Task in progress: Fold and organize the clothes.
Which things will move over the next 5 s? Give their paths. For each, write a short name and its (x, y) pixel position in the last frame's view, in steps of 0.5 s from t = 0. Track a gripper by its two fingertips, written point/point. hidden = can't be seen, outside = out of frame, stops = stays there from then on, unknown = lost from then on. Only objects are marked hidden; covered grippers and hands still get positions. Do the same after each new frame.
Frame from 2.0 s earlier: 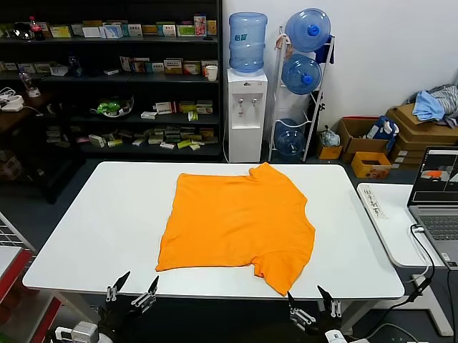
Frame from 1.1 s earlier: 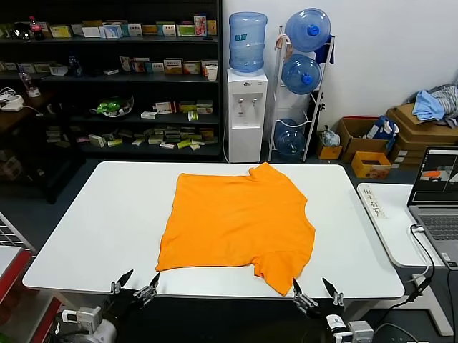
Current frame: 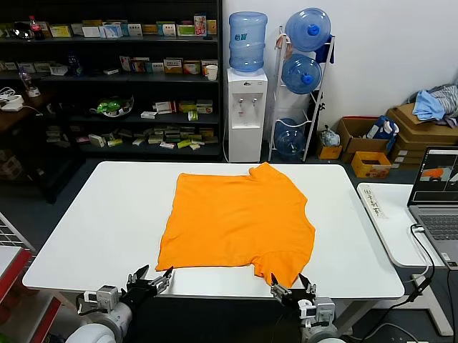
orange t-shirt: (239, 225) (239, 225) (239, 225) (238, 228) (237, 226) (236, 219) (235, 214) stops
robot's left gripper: (154, 264)/(179, 265) (159, 264)/(177, 266) (166, 264)/(169, 265) (162, 264)/(164, 264) (157, 267)/(159, 267) (156, 230)/(158, 230) (159, 210)/(160, 210) (164, 206)/(170, 206) (154, 216)/(174, 217) (158, 236)/(181, 237) (156, 239)/(179, 241)
robot's right gripper: (299, 278)/(272, 278) (293, 280)/(274, 279) (286, 281)/(282, 281) (290, 281)/(287, 281) (296, 273)/(293, 273) (298, 234)/(296, 234) (293, 210)/(291, 210) (290, 201)/(282, 200) (307, 213)/(284, 214) (311, 238)/(286, 241) (314, 247)/(289, 250)

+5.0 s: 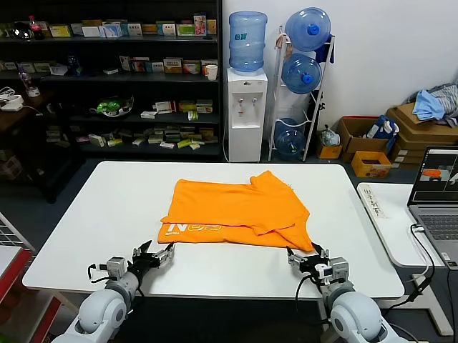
orange t-shirt: (235, 214) (235, 214) (234, 216) (232, 219) (230, 233) (233, 249) stops
robot's left gripper: (156, 239)/(179, 241) (157, 236)/(178, 237) (163, 236)/(171, 237) (159, 237)/(161, 237) (153, 248)/(154, 248) (150, 268)/(156, 268) (135, 237)/(156, 240) (146, 199)/(168, 200) (159, 198)/(180, 198) (162, 201)/(183, 202) (166, 202)/(183, 203)
robot's right gripper: (314, 247)/(289, 250) (310, 248)/(290, 251) (306, 249)/(302, 250) (310, 253)/(308, 253) (315, 279)/(313, 280) (327, 282)/(317, 283) (330, 221)/(304, 223) (299, 189)/(276, 189) (278, 190)/(256, 190) (274, 194)/(252, 194) (268, 197)/(254, 198)

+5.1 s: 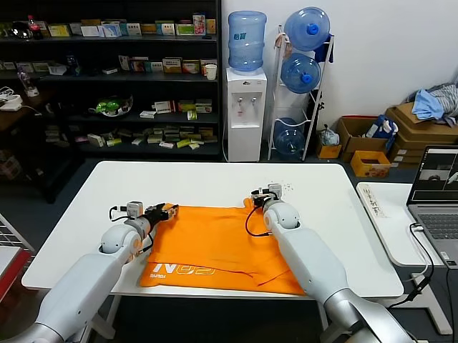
orange t-shirt: (233, 249) (233, 249) (232, 251) (231, 256) (230, 261) stops
robot's left gripper: (168, 202)/(181, 203) (174, 202)/(176, 202) (169, 198)/(171, 198) (164, 208)/(166, 208) (167, 224)/(169, 225) (165, 233)/(167, 233) (153, 239)/(170, 244) (148, 248)/(173, 252) (147, 250)/(171, 252) (156, 252)/(168, 253) (162, 253)/(164, 253)
robot's right gripper: (267, 198)/(255, 198) (264, 198)/(262, 198) (270, 190)/(268, 190) (283, 211)/(281, 212) (289, 242)/(287, 242) (292, 252)/(288, 253) (305, 250)/(284, 254) (320, 251)/(290, 254) (322, 252)/(293, 255) stops

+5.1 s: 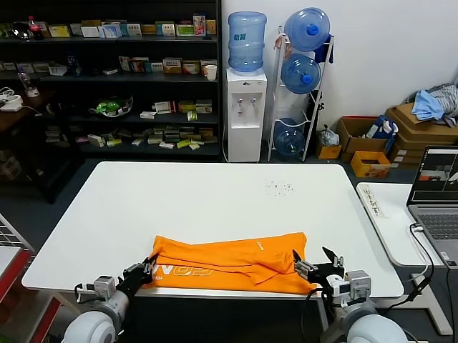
orange t-shirt: (228, 264) (188, 260) (114, 252) (135, 253) (149, 252) stops
robot's left gripper: (160, 252)/(162, 252) (114, 237)/(116, 237) (43, 224)/(46, 225) (106, 229)/(109, 229) (157, 229)/(159, 229) (170, 228)/(173, 228) (162, 231)/(179, 230) (118, 231)/(143, 233) (102, 242)/(126, 242) (102, 245)/(126, 245) (111, 248)/(126, 249)
robot's right gripper: (324, 251)/(295, 253) (316, 248)/(287, 250) (307, 244)/(279, 247) (309, 247)/(281, 249) stops

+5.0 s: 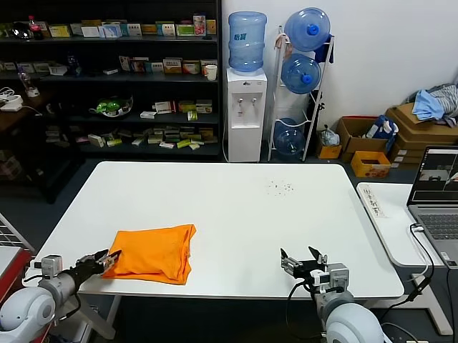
orange t-shirt: (149, 254) (150, 254) (150, 248) (135, 240) (96, 232) (80, 231) (126, 236) (197, 239) (216, 239) (221, 241) (226, 242)
robot's left gripper: (111, 248)/(126, 249) (122, 249)/(124, 249) (129, 232)/(131, 232) (115, 216)/(117, 217) (73, 201)/(75, 201) (54, 206)/(57, 206) (158, 222)/(160, 222) (238, 229)/(239, 229) (256, 224)/(258, 224) (238, 212)/(248, 212) (163, 222)/(187, 223)
robot's right gripper: (311, 250)/(283, 252) (311, 250)/(283, 252) (310, 250)/(282, 251) (309, 248)/(281, 250) (310, 247)/(282, 249) (310, 247)/(283, 249) (316, 250)/(288, 251) (322, 252)/(294, 252) (321, 250)/(293, 250) (324, 235)/(296, 236) (352, 239)/(321, 241)

